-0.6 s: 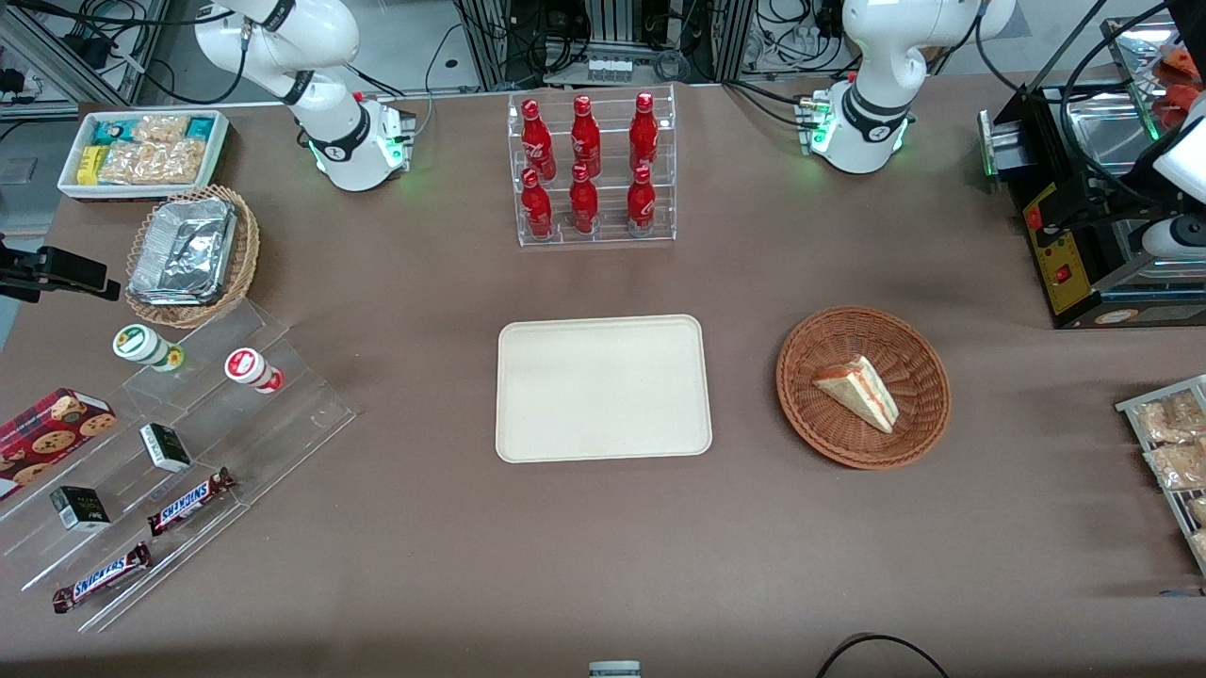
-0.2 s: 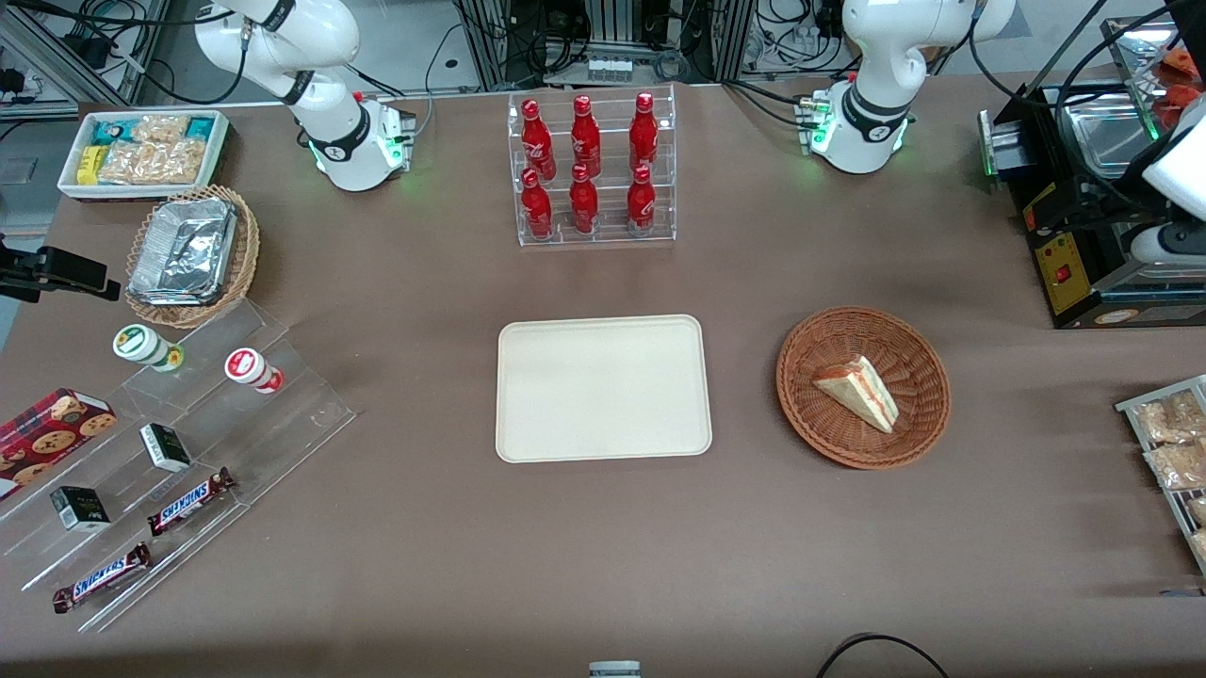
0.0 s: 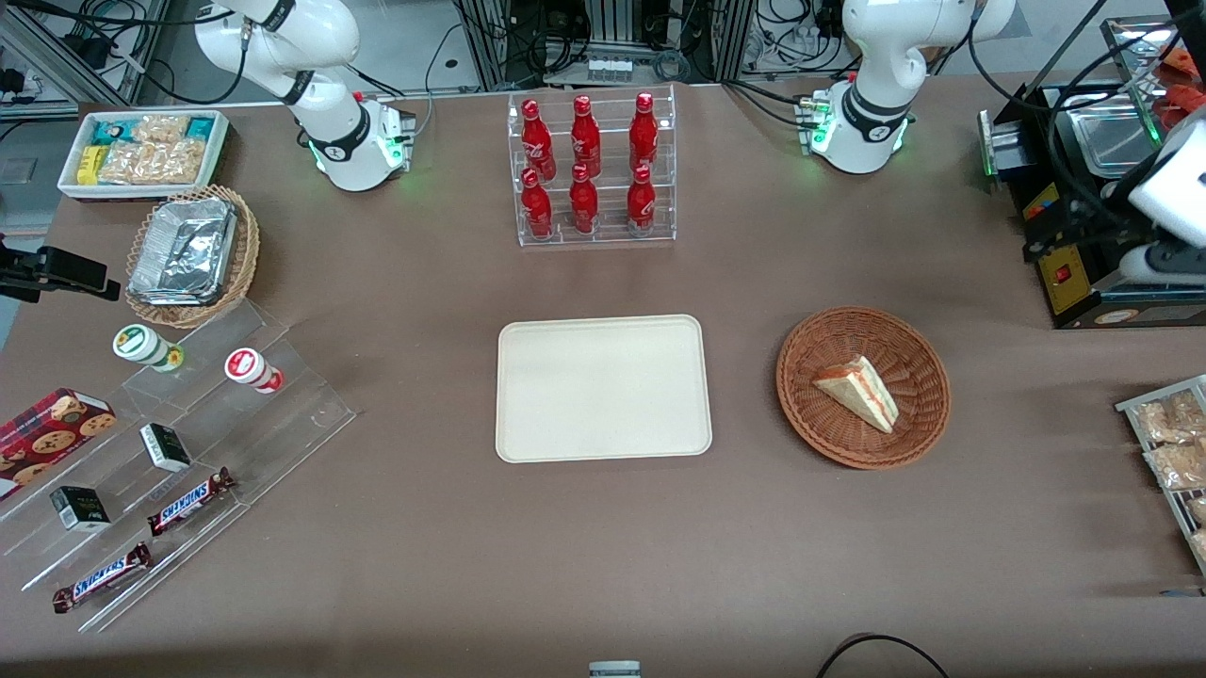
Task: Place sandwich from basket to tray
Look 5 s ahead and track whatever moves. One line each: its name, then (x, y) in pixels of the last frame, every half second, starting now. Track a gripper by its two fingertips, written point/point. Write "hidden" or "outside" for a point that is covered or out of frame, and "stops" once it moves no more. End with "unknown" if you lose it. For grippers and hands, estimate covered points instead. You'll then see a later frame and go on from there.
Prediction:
triangular sandwich: (859, 392) (859, 392) (859, 392) (859, 392) (859, 392) (859, 392) (859, 398) (861, 383) (778, 377) (659, 383) (614, 384)
gripper: (1027, 258)/(1109, 260) (937, 329)/(1003, 318) (879, 346)/(932, 324) (863, 367)/(904, 337) (844, 381)/(880, 354) (840, 389)/(873, 362) (846, 390)/(863, 376) (862, 372)/(871, 365) (769, 339)/(780, 335) (643, 348)/(654, 346) (594, 355)/(604, 356)

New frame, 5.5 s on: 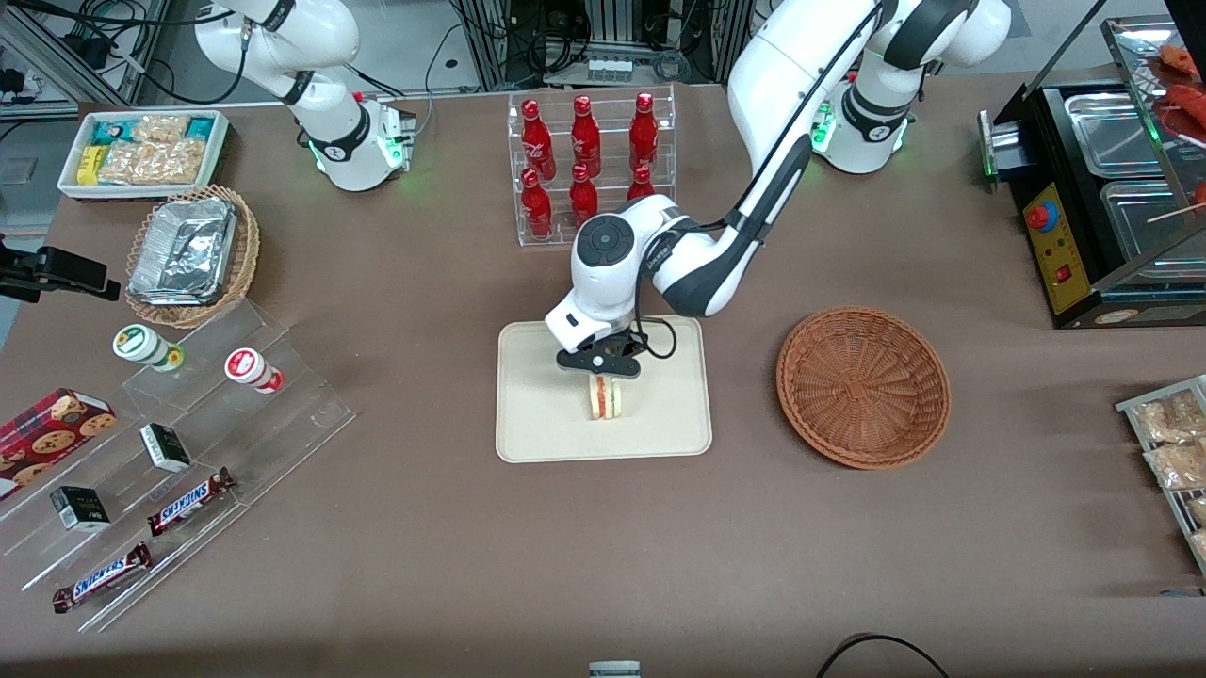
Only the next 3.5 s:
gripper: (602, 360)/(612, 361) (602, 359)/(616, 361) (581, 349)/(632, 346) (652, 349)/(711, 333) (804, 327)/(874, 315) (934, 278)/(1013, 275) (978, 260)/(1058, 264) (984, 261)/(1065, 265)

